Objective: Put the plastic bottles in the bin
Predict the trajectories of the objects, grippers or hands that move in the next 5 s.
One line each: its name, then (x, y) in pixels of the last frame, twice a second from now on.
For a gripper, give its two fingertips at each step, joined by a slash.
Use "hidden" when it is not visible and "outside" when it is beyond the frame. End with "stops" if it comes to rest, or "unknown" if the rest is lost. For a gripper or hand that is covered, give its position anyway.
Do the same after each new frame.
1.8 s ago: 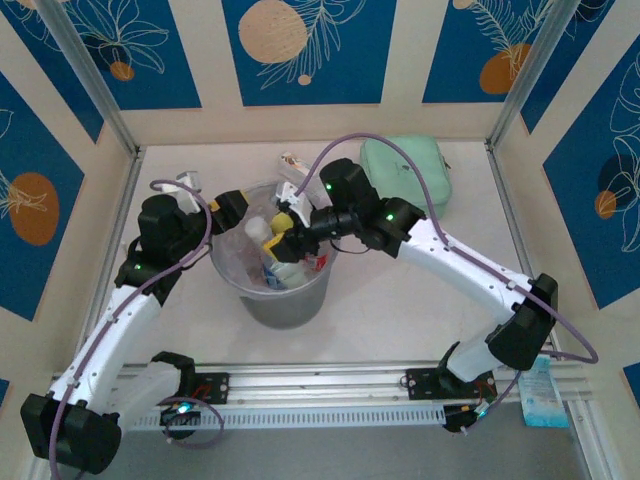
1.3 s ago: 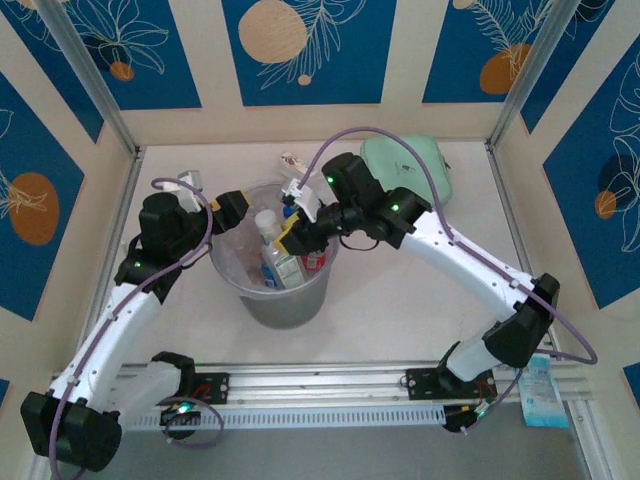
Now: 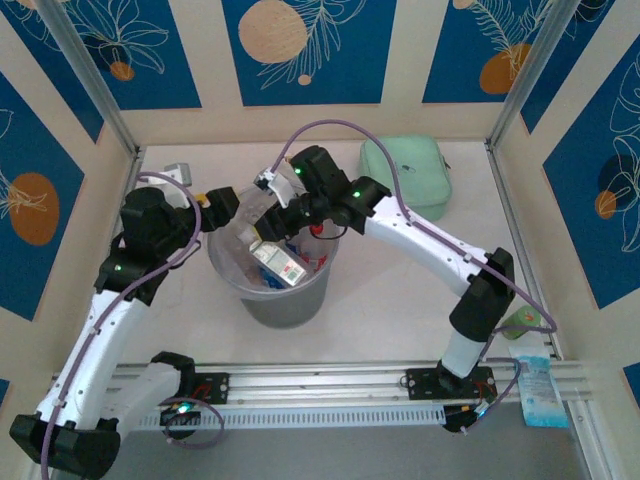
clear bottle with white and green label: (274, 259) (272, 260) (270, 261) (255, 268) stops
clear bottle with orange picture label: (301, 172) (301, 172) (301, 172) (301, 172) (301, 172) (301, 172) (299, 170) (305, 157) (327, 121) (334, 104) (278, 159)
robot's left gripper: (206, 196)/(234, 190) (208, 204)/(236, 198) (210, 212)/(239, 206) (212, 212)/(240, 205) (212, 213)/(240, 205) (210, 212)/(238, 204) (212, 209)/(239, 200) (212, 209)/(239, 199) (209, 208)/(236, 199) (208, 213)/(235, 203) (207, 205)/(235, 196)
robot's right gripper: (255, 232)/(260, 227) (264, 225)/(273, 217) (283, 217)/(286, 215) (260, 251)/(262, 249) (324, 167)/(334, 161) (339, 168)/(352, 165) (303, 181)/(322, 174) (311, 189)/(324, 186) (322, 166)/(331, 164) (347, 147)/(358, 144) (292, 209)/(300, 201)

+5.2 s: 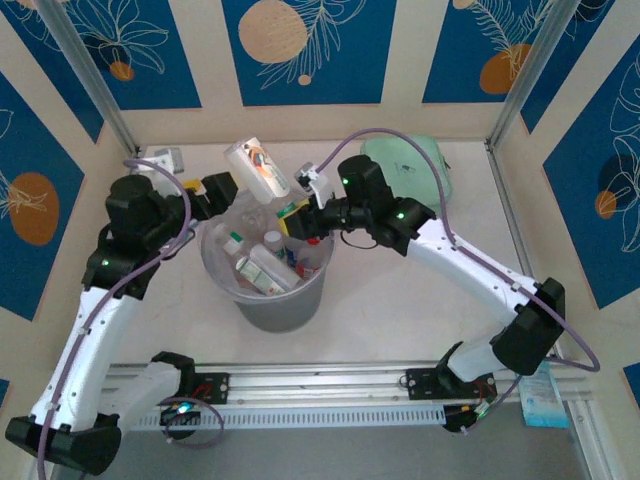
clear bottle with white and green label: (255, 268) (255, 268) (255, 268) (255, 268) (255, 268) (255, 270) (257, 277) stops
clear bottle with orange picture label: (262, 177) (252, 182) (255, 183) (268, 183) (271, 190) (274, 203) (278, 226) (279, 243) stops
clear bottle with red cap: (309, 254) (309, 254) (309, 254) (309, 254) (309, 256) (307, 267) (306, 272) stops
clear bottle with blue cap: (293, 239) (293, 239) (293, 239) (294, 240) (295, 242) (304, 251) (308, 254) stops
robot's left gripper: (201, 182)/(232, 175) (225, 158)/(246, 152) (230, 151)/(245, 148) (258, 143)/(278, 152) (263, 157)/(285, 167) (255, 170)/(277, 177) (273, 196)/(295, 206) (264, 178)/(300, 199) (285, 201)/(286, 202) (290, 209)/(290, 209) (266, 195)/(288, 205)
robot's right gripper: (282, 222)/(289, 214) (268, 227)/(276, 218) (265, 228)/(281, 209) (311, 202)/(333, 179) (314, 207)/(336, 186) (313, 206)/(334, 186) (312, 206)/(333, 187) (313, 204)/(334, 185) (319, 201)/(341, 183) (348, 183)/(373, 175) (342, 221)/(371, 217)

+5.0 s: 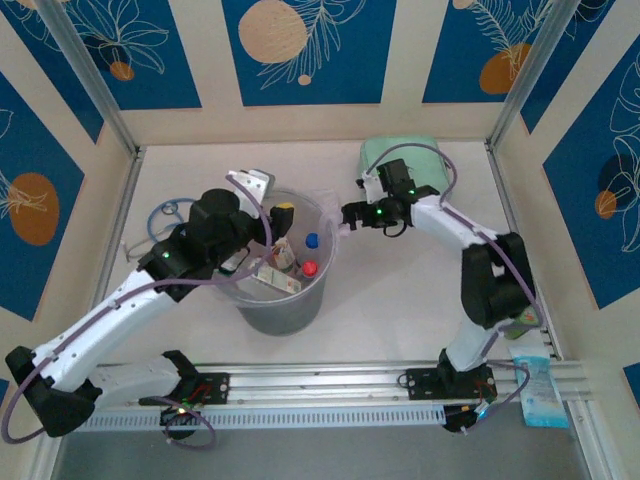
clear bottle with white cap: hidden hidden hidden (375, 169) (357, 175) (336, 186) (314, 201) (288, 226) (283, 254) stops
robot's left gripper: (264, 194)/(288, 204) (212, 206)/(243, 215) (210, 213)/(239, 220) (229, 199)/(259, 207) (252, 197)/(276, 205) (267, 206)/(278, 210) (268, 206)/(280, 210) (212, 189)/(241, 196) (197, 200)/(233, 207) (196, 217)/(233, 221) (193, 216)/(231, 220)
robot's right gripper: (341, 223)/(370, 218) (318, 223)/(342, 219) (324, 225)/(340, 224) (358, 198)/(376, 199) (353, 198)/(372, 198) (335, 210)/(353, 208) (314, 228)/(332, 224) (297, 246)/(316, 240) (283, 259)/(309, 242) (285, 253)/(298, 244) (291, 240)/(316, 223)

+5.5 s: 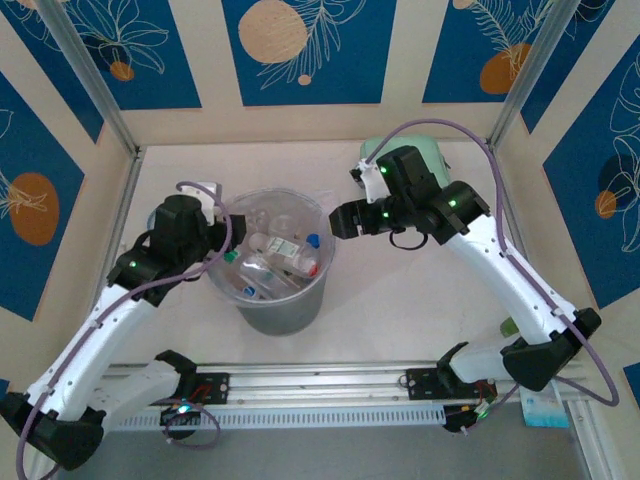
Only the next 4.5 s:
grey bin with plastic liner: (272, 260) (305, 261) (322, 262) (322, 262) (324, 258) (331, 237) (339, 232) stops
clear bottle with white and green label: (259, 273) (286, 261) (300, 255) (300, 255) (301, 249) (307, 219) (313, 211) stops
clear bottle with orange picture label: (284, 242) (330, 252) (354, 257) (354, 257) (354, 254) (357, 242) (363, 237) stops
clear bottle with white cap: (285, 253) (316, 262) (332, 267) (332, 267) (332, 263) (329, 240) (334, 233) stops
clear bottle with red cap: (308, 275) (326, 288) (335, 295) (335, 295) (333, 290) (325, 268) (328, 261) stops
clear bottle with blue cap: (308, 255) (337, 273) (353, 282) (353, 282) (352, 279) (350, 264) (353, 259) stops
robot's left gripper: (215, 216)/(238, 217) (274, 182)/(293, 183) (335, 167)/(358, 171) (298, 150)/(334, 164) (193, 193)/(233, 196) (186, 231)/(224, 229) (178, 244)/(217, 239) (165, 260)/(203, 253) (173, 245)/(209, 244) (185, 227)/(221, 230)
robot's right gripper: (335, 223)/(360, 217) (378, 213)/(404, 217) (413, 203)/(437, 214) (390, 202)/(415, 209) (355, 205)/(368, 201) (374, 193)/(376, 192) (381, 191)/(404, 188) (427, 209)/(464, 217) (418, 248)/(452, 253) (408, 228)/(441, 230)

